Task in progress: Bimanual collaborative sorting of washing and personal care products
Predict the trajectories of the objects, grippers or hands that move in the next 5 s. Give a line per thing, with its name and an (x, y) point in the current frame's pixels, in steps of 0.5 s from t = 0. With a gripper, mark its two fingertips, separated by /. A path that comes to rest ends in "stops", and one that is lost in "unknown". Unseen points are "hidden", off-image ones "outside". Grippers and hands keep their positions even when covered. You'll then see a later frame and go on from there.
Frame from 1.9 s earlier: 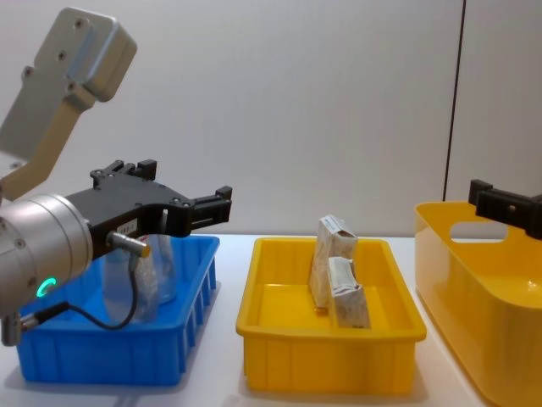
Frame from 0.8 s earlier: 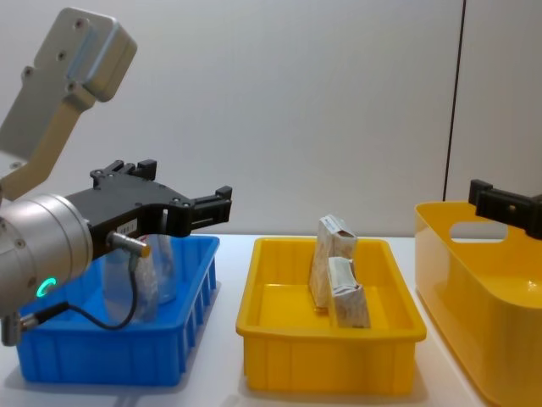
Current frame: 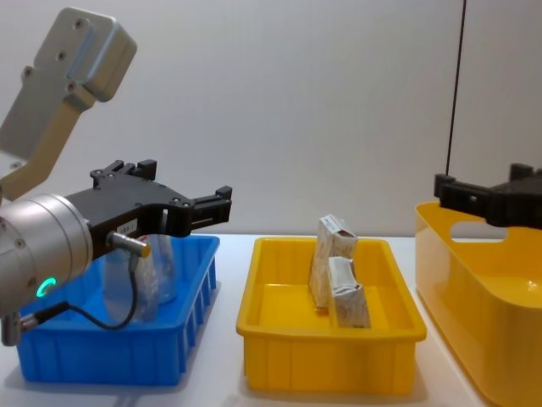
cream patterned soap box: (349, 304) (349, 304) (349, 304) (349, 304) (349, 304) (349, 304) (349, 304) (350, 304) (360, 297) (380, 269) (414, 202)
right gripper: (440, 186)/(517, 174) (394, 192)/(465, 182) (351, 206)/(416, 199) (331, 228)/(394, 220) (311, 249)/(373, 240) (308, 271)/(369, 261) (308, 285)/(368, 273) (325, 280)/(356, 272) (344, 262)/(362, 255) (365, 221)/(381, 215) (400, 144)/(416, 139)

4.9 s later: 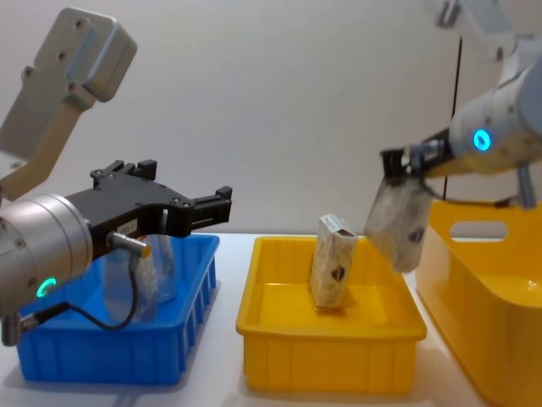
cream patterned soap box: (401, 220) (466, 127) hidden hidden hidden hidden hidden hidden hidden hidden hidden
left gripper: (150, 169)/(225, 197) (150, 169)/(225, 197) (150, 169)/(225, 197) (150, 169)/(225, 197) (148, 169)/(224, 197) (147, 169)/(222, 197) (130, 172)/(205, 196) (102, 176)/(178, 195) (80, 204)/(156, 215) (86, 234)/(158, 237) (103, 242)/(172, 245)
right gripper: (386, 164)/(402, 159) (455, 65)/(471, 61) outside outside outside (540, 119)/(540, 102) (540, 121)/(540, 103) (539, 125)/(540, 106) stops

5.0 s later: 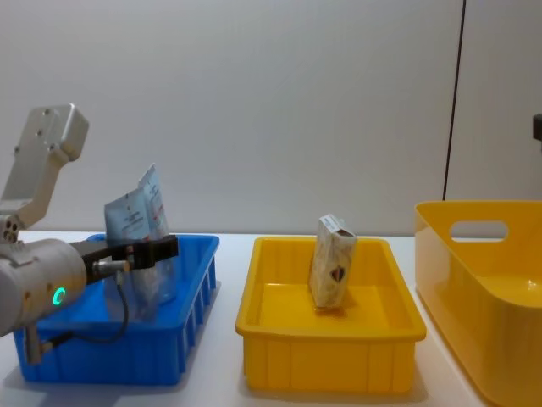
light blue and white tube: (132, 269) (143, 268) (151, 268) (146, 270) (145, 271) (153, 260) (162, 225) (178, 187) (209, 147) (247, 113) (275, 92)
left gripper: (103, 242)/(172, 245) (123, 238)/(172, 240) (138, 228)/(167, 230) (136, 202)/(147, 204) (138, 205)/(149, 207) (147, 192)/(158, 194) (155, 156)/(166, 158) (169, 115)/(180, 117) (196, 70)/(207, 73) (231, 31)/(243, 34) (258, 7)/(270, 9)
right gripper: (539, 126)/(540, 106) (539, 126)/(540, 106) (539, 126)/(540, 106) (539, 126)/(540, 106) (539, 126)/(540, 106) (539, 126)/(540, 106) (539, 126)/(540, 106) (539, 126)/(540, 106) (538, 126)/(540, 106) (512, 130)/(540, 102) (452, 130)/(508, 96)

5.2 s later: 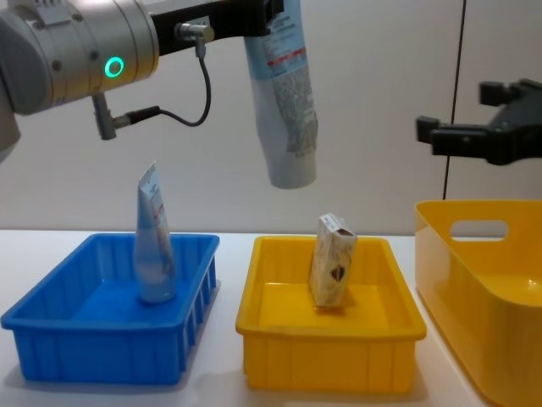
light blue and white tube: (284, 85) (295, 76) (303, 68) (311, 59) (313, 59) (319, 63) (352, 69) (420, 86) (488, 104) (531, 146) (536, 225)
left gripper: (267, 0)/(279, 2) (277, 0)/(289, 0) (284, 0)/(296, 0) (291, 0)/(303, 0) (281, 0)/(321, 0) (264, 0)/(344, 0) (263, 0)/(346, 0) outside outside outside outside
right gripper: (423, 129)/(486, 93) (362, 117)/(420, 83) (335, 114)/(388, 86) (308, 111)/(356, 89) (297, 109)/(331, 95) (303, 110)/(330, 99) (337, 113)/(364, 101) (407, 123)/(433, 111) (476, 132)/(501, 121) (520, 155)/(536, 138) (524, 197)/(522, 167)

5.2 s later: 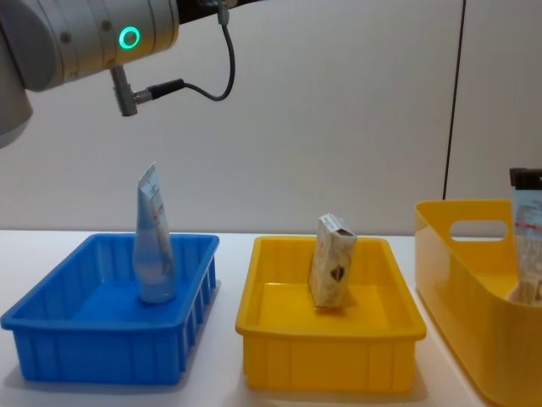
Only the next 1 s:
light blue and white tube: (539, 257) (534, 271) (533, 273)
right gripper: (526, 214)/(517, 178) (540, 215)/(517, 182) (540, 217)/(517, 183)

